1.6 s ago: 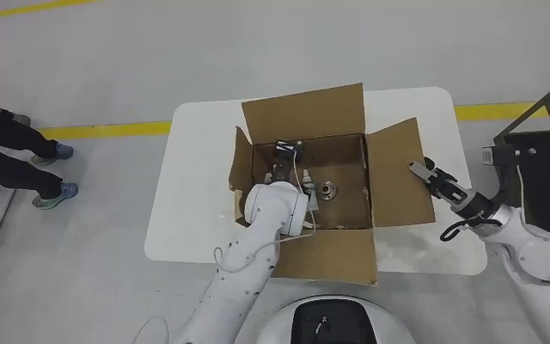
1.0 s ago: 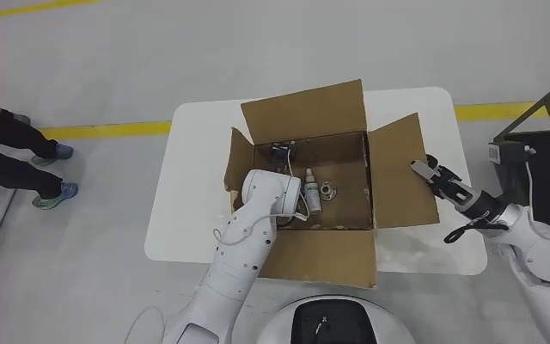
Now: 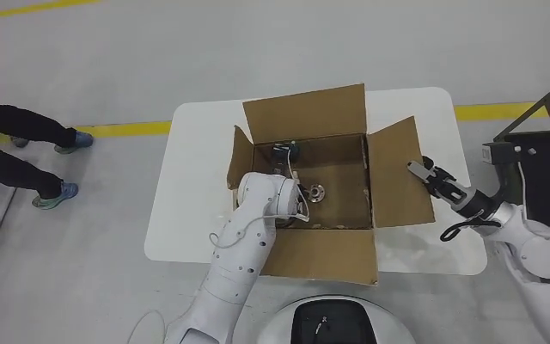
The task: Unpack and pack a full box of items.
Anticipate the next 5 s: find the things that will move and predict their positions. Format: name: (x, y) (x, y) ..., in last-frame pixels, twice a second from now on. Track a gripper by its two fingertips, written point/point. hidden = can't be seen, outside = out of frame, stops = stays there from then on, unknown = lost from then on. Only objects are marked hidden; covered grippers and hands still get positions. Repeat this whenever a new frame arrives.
open cardboard box: (321, 184) (319, 185) (317, 185) (317, 185) (314, 185) (315, 186) (319, 187) (318, 185) (317, 183) (335, 180) (346, 178)
clear plastic water bottle: (278, 200) hidden hidden hidden hidden hidden (280, 194) (307, 179) (314, 163) (305, 152) (267, 138)
small white spray bottle: (297, 194) (294, 195) (292, 195) (291, 195) (293, 194) (292, 196) (297, 196) (297, 195) (296, 194) (304, 193) (313, 192)
round metal flange: (315, 193) (313, 194) (311, 194) (310, 194) (309, 194) (309, 195) (311, 195) hidden hidden hidden (327, 190)
robot's left gripper: (267, 186)/(314, 196) (257, 185)/(298, 193) (253, 188)/(292, 196) (257, 189)/(282, 193) (250, 190)/(291, 198) (254, 193)/(285, 198) (270, 192)/(288, 195) (293, 180)/(314, 184) (301, 165)/(324, 170) (301, 162)/(323, 167) (259, 134)/(284, 136)
robot's right gripper: (407, 164)/(407, 164) (406, 165)/(406, 165) (407, 166)/(407, 166) (407, 166)/(407, 166) (406, 165)/(406, 165) (406, 167)/(406, 166) (406, 167)/(406, 167) (403, 166)/(403, 166) (402, 164)/(402, 164) (415, 156)/(415, 156) (434, 155)/(434, 155)

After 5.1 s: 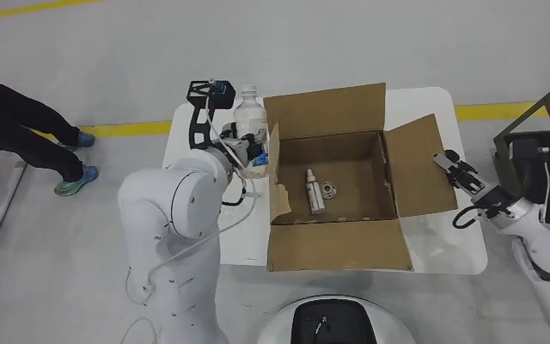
clear plastic water bottle: (251, 134) (225, 143) (216, 158) (220, 177) (224, 196) (230, 210) (235, 213) (242, 215) stops
robot's left gripper: (240, 134)/(265, 136) (202, 148)/(226, 146) (204, 155)/(227, 154) (210, 198)/(229, 200) (211, 201)/(231, 202) (219, 211)/(237, 214) (213, 210)/(247, 216) (200, 199)/(247, 206) (193, 182)/(245, 188) stops
robot's right gripper: (434, 156)/(434, 156) (448, 154)/(454, 158) (467, 146)/(482, 129) (415, 156)/(416, 155) (407, 160)/(407, 160) (365, 163)/(366, 163) (346, 166)/(347, 166) (346, 167)/(347, 166) (333, 174)/(333, 173) (334, 173)/(335, 173) (321, 173)/(322, 173)

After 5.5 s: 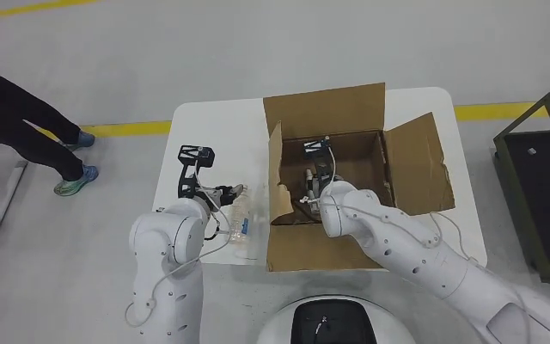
small white spray bottle: (315, 192) (315, 192) (315, 192) hidden hidden hidden hidden hidden (405, 138) (436, 169) (468, 200)
robot's right gripper: (319, 175)/(319, 174) (308, 183)/(324, 179) (304, 184)/(324, 180) (300, 190)/(322, 185) (300, 193)/(319, 189) (298, 184)/(311, 182) (308, 160)/(323, 158) (311, 148)/(327, 146) (443, 114)/(464, 116) (493, 173)/(516, 175) (483, 194)/(506, 193)

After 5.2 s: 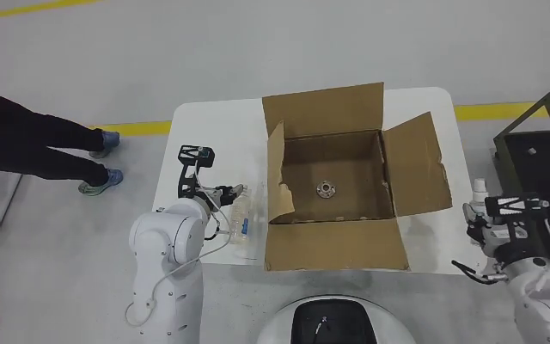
small white spray bottle: (480, 212) (460, 223) (441, 234) (434, 236) (431, 237) (429, 238) (429, 238) (429, 238) hidden (429, 238) (429, 238)
robot's right gripper: (468, 205)/(489, 204) (443, 227)/(460, 224) (435, 228)/(451, 225) (426, 229)/(454, 224) (476, 180)/(500, 180) (387, 165)/(388, 165) (349, 192)/(350, 191) (348, 190)/(348, 190) (351, 160)/(351, 160) (331, 178)/(331, 178) (329, 178)/(330, 178)

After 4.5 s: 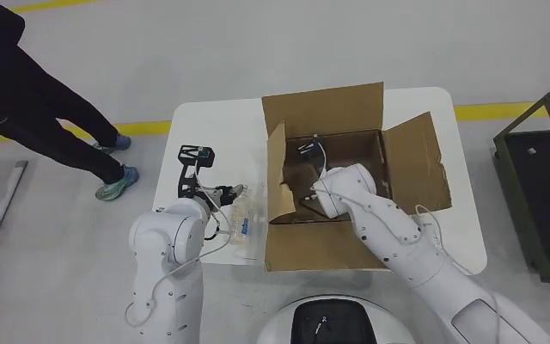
round metal flange: hidden hidden hidden hidden hidden hidden hidden (338, 152) (363, 115) (450, 105) (476, 157)
robot's right gripper: (331, 178)/(331, 178) (329, 178)/(330, 178) (320, 187)/(338, 179) (316, 190)/(334, 182) (317, 191)/(333, 183) (319, 186)/(326, 183) (322, 160)/(330, 158) (332, 157)/(340, 155) (351, 113)/(361, 111) (461, 85)/(475, 87) (486, 168)/(499, 170)

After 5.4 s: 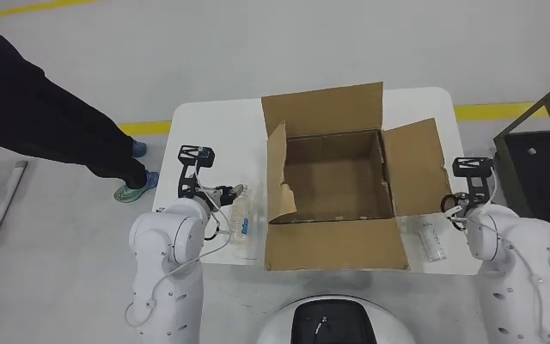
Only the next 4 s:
round metal flange: (462, 206) (449, 219) (447, 223) stops
robot's right gripper: (457, 200)/(468, 201) (448, 217)/(458, 216) (445, 223)/(455, 222) (429, 212)/(476, 210) (458, 151)/(525, 143) (391, 142)/(391, 142) (376, 148)/(377, 148) (410, 126)/(411, 141) (458, 136)/(462, 163)

